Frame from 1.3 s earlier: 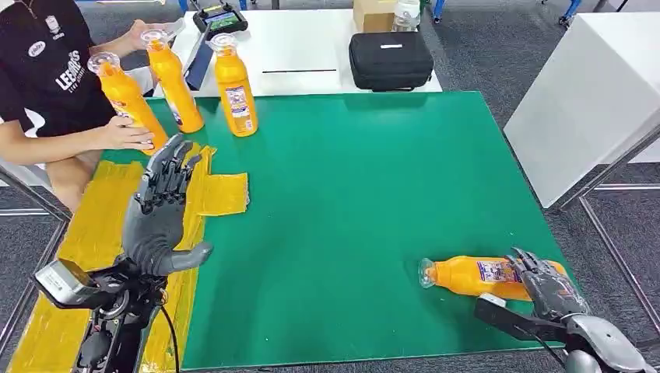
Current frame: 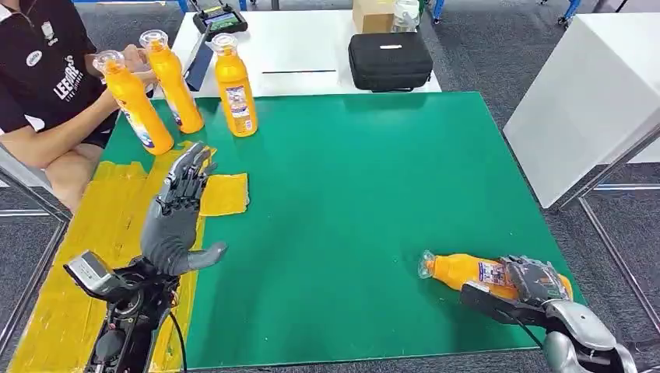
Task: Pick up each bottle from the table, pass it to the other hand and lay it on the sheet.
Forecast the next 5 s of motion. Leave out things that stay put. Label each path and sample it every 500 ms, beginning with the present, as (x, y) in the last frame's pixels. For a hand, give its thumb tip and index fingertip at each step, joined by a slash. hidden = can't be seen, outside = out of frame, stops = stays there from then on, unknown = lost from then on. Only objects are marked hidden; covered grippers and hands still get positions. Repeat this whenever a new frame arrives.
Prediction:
orange juice bottle: (497, 279) (471, 218) (406, 183) (345, 189) (303, 212) (286, 224) (285, 226) (285, 227) (248, 219) (201, 208) (173, 202)
left robot hand: (224, 247)/(200, 144) (260, 247)/(245, 161) (292, 249)/(282, 174) (303, 248)/(293, 177) (302, 245)/(291, 176) (300, 241)/(295, 184) (299, 240)/(296, 191) (297, 239)/(292, 193) (266, 229)/(261, 189) (227, 216)/(224, 182) (204, 208)/(202, 178)
right robot hand: (501, 290)/(503, 260) (462, 239)/(490, 210) (395, 211)/(430, 179) (341, 222)/(368, 183) (307, 248)/(325, 202) (293, 259)/(308, 213) (293, 259)/(309, 208) (294, 260)/(310, 198) (309, 252)/(333, 182) (328, 242)/(361, 165) (339, 236)/(378, 155)
human hand on the left: (139, 71)/(155, 76) (138, 70)/(155, 76) (138, 70)/(154, 75) (138, 69)/(154, 74) (139, 68)/(154, 73) (139, 68)/(155, 72) (139, 68)/(155, 72) (139, 68)/(155, 72) (113, 62)/(126, 67) (80, 55)/(90, 61) (60, 51)/(69, 58)
human hand on the right: (132, 47)/(144, 54) (131, 46)/(144, 53) (128, 45)/(143, 52) (127, 45)/(143, 52) (128, 45)/(143, 52) (129, 44)/(143, 52) (129, 45)/(143, 52) (130, 45)/(143, 52) (141, 38)/(153, 45) (154, 29)/(166, 36) (162, 24)/(173, 31)

